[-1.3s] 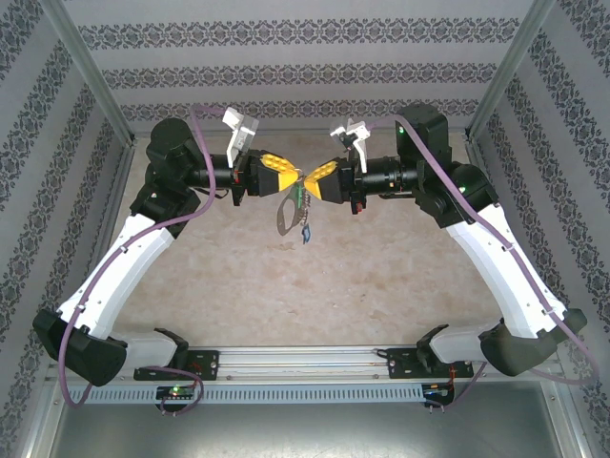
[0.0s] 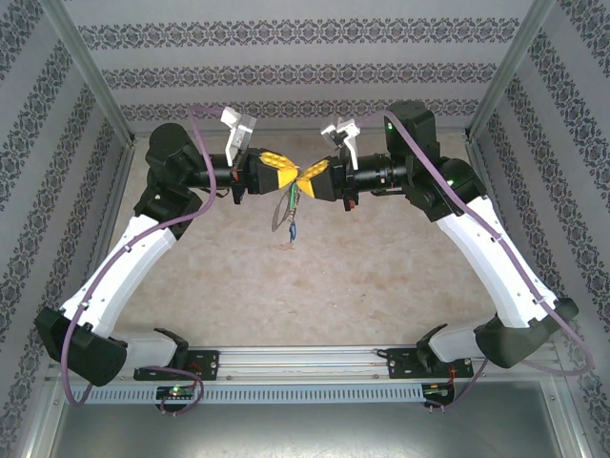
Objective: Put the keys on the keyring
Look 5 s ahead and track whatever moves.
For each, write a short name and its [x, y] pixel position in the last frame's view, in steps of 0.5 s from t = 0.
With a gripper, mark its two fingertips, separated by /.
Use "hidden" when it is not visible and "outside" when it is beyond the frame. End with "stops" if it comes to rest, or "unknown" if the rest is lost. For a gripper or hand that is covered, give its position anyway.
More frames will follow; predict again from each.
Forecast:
key with green tag: [294, 196] [298, 191] [302, 186] [304, 184] [300, 191] [298, 188] [296, 188] [295, 190] stops
robot's right gripper: [298, 185]/[299, 184] [299, 182]/[299, 182] [310, 172]/[310, 172] [311, 170]/[311, 169] [304, 174]/[306, 170] [306, 183]/[307, 179] [303, 186]/[304, 181] [304, 184]/[305, 177] [299, 187]/[299, 185] [295, 185]/[295, 184] [301, 183]/[304, 174]

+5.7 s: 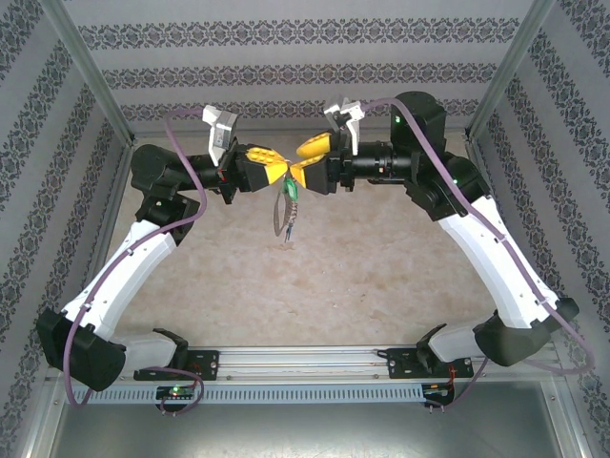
metal keyring plate with rings: [285, 205] [287, 205] [288, 204] [289, 206] [289, 219] [295, 229] [292, 224] [291, 212] [290, 201] [289, 194] [288, 194]
key with green tag: [291, 187] [291, 187] [291, 189] [297, 196] [297, 208] [297, 216] [296, 213] [296, 202] [296, 192] [295, 181] [293, 174]
key with blue tag: [288, 234] [297, 236] [300, 233] [297, 232] [296, 244] [318, 261] [300, 247] [295, 234] [291, 222] [289, 221] [295, 232]
robot's left gripper: [285, 165]/[285, 165] [284, 163]/[284, 163] [285, 169]/[285, 170] [282, 171]/[283, 180] [281, 174]/[284, 190] [292, 188]/[293, 198] [293, 194]/[293, 202] [295, 200]/[295, 200] [297, 188]/[297, 188] [286, 161]/[286, 161] [283, 157]/[283, 157]
robot's right gripper: [292, 171]/[298, 155] [288, 170]/[288, 169] [290, 173]/[291, 172] [301, 179]/[302, 178] [303, 197]/[303, 196] [300, 203]/[300, 202] [300, 202]/[300, 201] [300, 204]/[301, 203] [313, 207]/[318, 196] [302, 200]/[306, 190] [298, 178]/[301, 170]

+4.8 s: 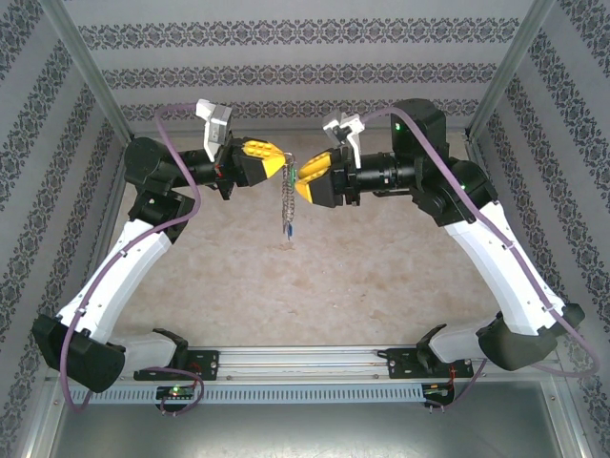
key with blue tag: [290, 231] [303, 234] [295, 217] [290, 219] [294, 231] [292, 220] [288, 227] [299, 232] [290, 214] [286, 212] [291, 227]
robot's right gripper: [297, 187]/[300, 176] [303, 167]/[304, 159] [299, 167]/[299, 161] [297, 168]/[298, 164] [296, 167]/[296, 166] [294, 166]/[295, 166] [292, 163]/[292, 162] [292, 158]/[293, 155] [297, 166]/[299, 159] [297, 161]/[298, 152] [286, 154]/[286, 154]

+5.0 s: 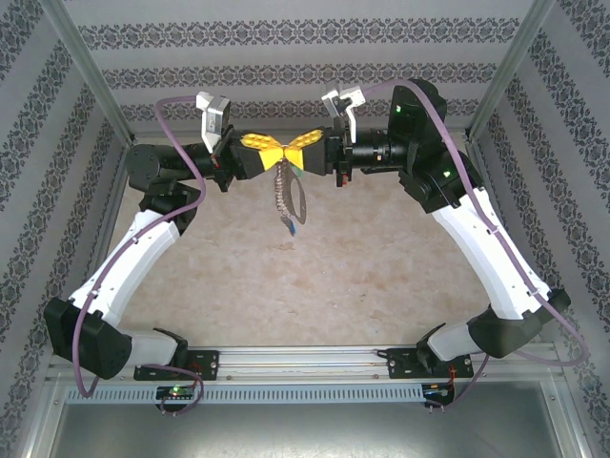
metal keyring plate with rings: [290, 190] [290, 193] [281, 192] [286, 189] [285, 191] [282, 190] [281, 189] [276, 184] [283, 183] [284, 187] [288, 187]
key with green tag: [295, 168] [295, 175] [287, 178] [289, 174] [290, 172] [287, 171] [284, 169] [287, 164] [291, 159] [298, 151] [298, 149]
key with blue tag: [291, 227] [292, 227] [286, 208] [284, 216] [286, 221] [289, 225] [290, 234] [268, 215] [286, 208] [292, 220] [294, 214]
robot's left gripper: [281, 150]/[281, 150] [281, 153]/[281, 156] [281, 160]/[281, 160] [283, 156]/[283, 156] [278, 150]/[278, 150] [277, 149]/[277, 149] [277, 149]/[277, 149] [277, 149]/[277, 149] [277, 150]/[277, 150] [277, 153]/[277, 153] [279, 156]/[277, 167]
robot's right gripper: [286, 154]/[286, 154] [284, 159]/[285, 158] [284, 163]/[284, 163] [283, 174]/[288, 160] [297, 173]/[305, 156] [291, 182]/[301, 160] [282, 183]/[292, 160] [281, 179]/[286, 168] [287, 168]/[288, 167] [295, 157]/[296, 155] [297, 155]/[298, 154]

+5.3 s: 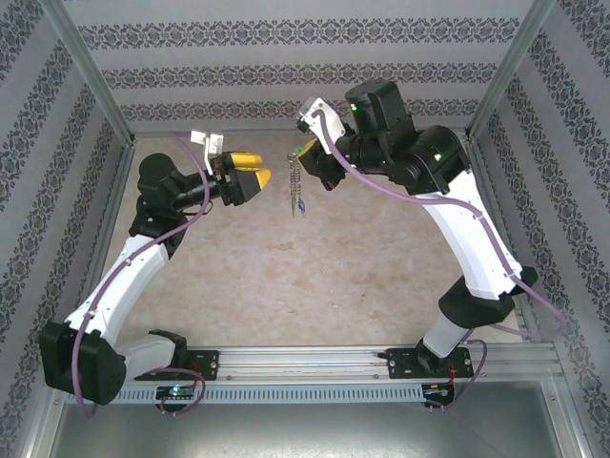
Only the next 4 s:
metal keyring plate with rings: [295, 183] [289, 189] [284, 194] [292, 205] [303, 217] [313, 229] stops
key with green tag: [301, 150] [300, 165] [299, 181] [306, 206] [315, 233] [325, 261] [327, 266] stops
key with blue tag: [301, 206] [295, 214] [288, 223] hidden hidden hidden hidden hidden hidden
robot's left gripper: [262, 159]/[269, 172] [240, 174]/[259, 181] [233, 182]/[255, 187] [234, 184]/[256, 188] [231, 191]/[256, 196] [223, 229]/[248, 231] [194, 224]/[228, 219] [192, 198]/[225, 200] [180, 192]/[213, 193]
robot's right gripper: [301, 157]/[302, 156] [306, 163]/[307, 162] [295, 173]/[296, 173] [307, 221]/[308, 220] [319, 246]/[320, 245] [319, 249]/[335, 245] [386, 212]/[421, 212] [405, 209]/[437, 215] [402, 206]/[434, 210]

